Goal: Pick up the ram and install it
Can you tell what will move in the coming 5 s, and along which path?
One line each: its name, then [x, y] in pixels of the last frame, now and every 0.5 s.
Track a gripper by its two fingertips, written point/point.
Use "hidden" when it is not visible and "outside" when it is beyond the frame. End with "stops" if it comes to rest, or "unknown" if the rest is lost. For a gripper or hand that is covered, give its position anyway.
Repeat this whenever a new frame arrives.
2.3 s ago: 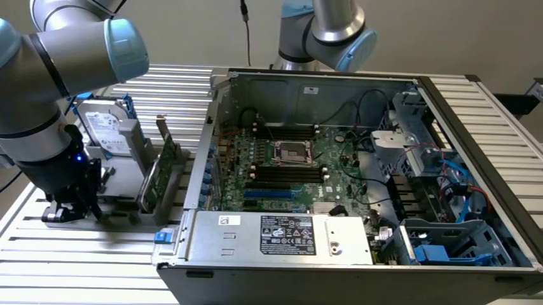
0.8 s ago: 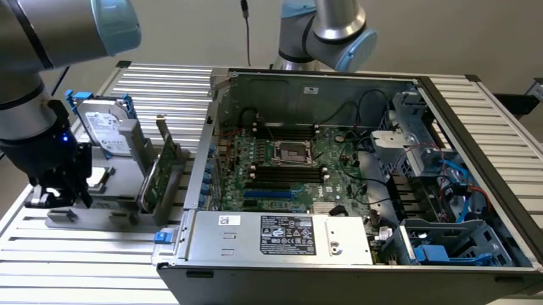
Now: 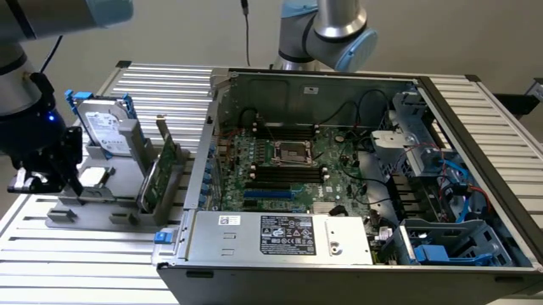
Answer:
green RAM stick: [71, 191] [72, 183] [74, 175] [78, 166] [81, 158] [85, 149] [93, 144] [102, 139] [112, 136] [123, 132] [135, 129]
gripper: [75, 192]/[74, 194] [73, 184]/[72, 186] [75, 174]/[74, 176] [79, 165]/[78, 166] [84, 156]/[83, 158] [90, 149]/[88, 151] [97, 143]/[96, 145] [108, 140]/[107, 141] [118, 136]/[117, 138] [129, 133]/[128, 134] [141, 129]/[140, 131]

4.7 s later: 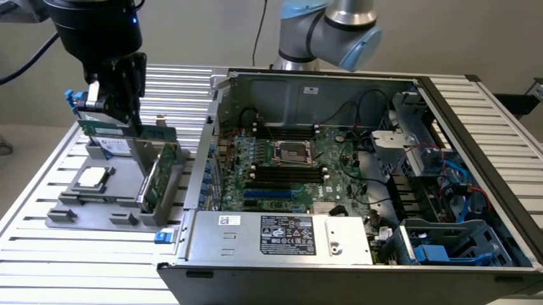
green RAM stick: [127, 130] [140, 128] [153, 125] [166, 122] [180, 120] [194, 117] [207, 115] [221, 112] [234, 110] [247, 108] [263, 107]
gripper: [134, 131]/[133, 133] [147, 128]/[146, 130] [160, 126]/[159, 127] [172, 123]/[172, 125] [185, 120]/[184, 122] [197, 118]/[197, 119] [210, 116]/[210, 117] [223, 113]/[223, 115] [237, 111]/[237, 112] [252, 109]/[252, 110] [267, 108]/[267, 109]

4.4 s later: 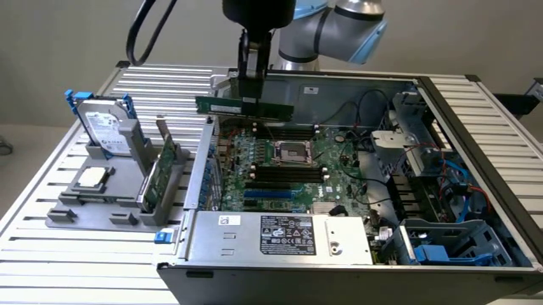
green RAM stick: [244, 108] [260, 107] [275, 106] [285, 104] [289, 102] [290, 102] [291, 102] [293, 102] [295, 103] stops
gripper: [249, 109]/[249, 111] [264, 108]/[264, 109] [279, 107]/[279, 108] [290, 105]/[290, 106] [294, 102]/[294, 103] [294, 101]/[294, 103] [295, 102]/[295, 103] [297, 102]/[297, 103] stops

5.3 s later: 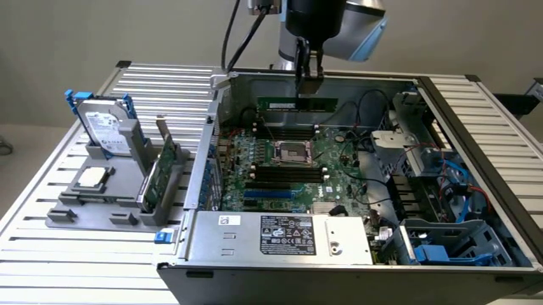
green RAM stick: [298, 104] [298, 106] [299, 107] [299, 109] [300, 110] [300, 110] [299, 111] [298, 115] [297, 119] [295, 124] [294, 129]
gripper: [301, 104]/[301, 105] [302, 106]/[302, 107] [302, 109]/[302, 110] [303, 111]/[303, 112] [303, 111]/[303, 112] [303, 111]/[303, 112] [303, 111]/[303, 112] [300, 114]/[300, 115] [299, 118]/[299, 119] [298, 123]/[298, 124] [298, 128]/[298, 130]

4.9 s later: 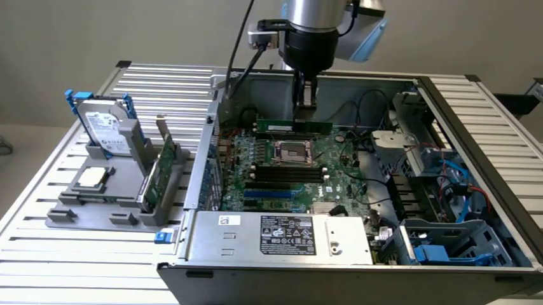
green RAM stick: [294, 127] [294, 135] [294, 142] [294, 147] [293, 151] [292, 155] [291, 158] [290, 160] [289, 162] stops
gripper: [298, 127]/[298, 128] [298, 134]/[298, 136] [297, 142]/[298, 144] [297, 148]/[297, 150] [296, 152]/[297, 153] [295, 155]/[295, 157] [294, 159]/[294, 160] [292, 161]/[293, 162] [292, 161]/[292, 163] [293, 164]/[294, 165] [294, 166]/[294, 167]

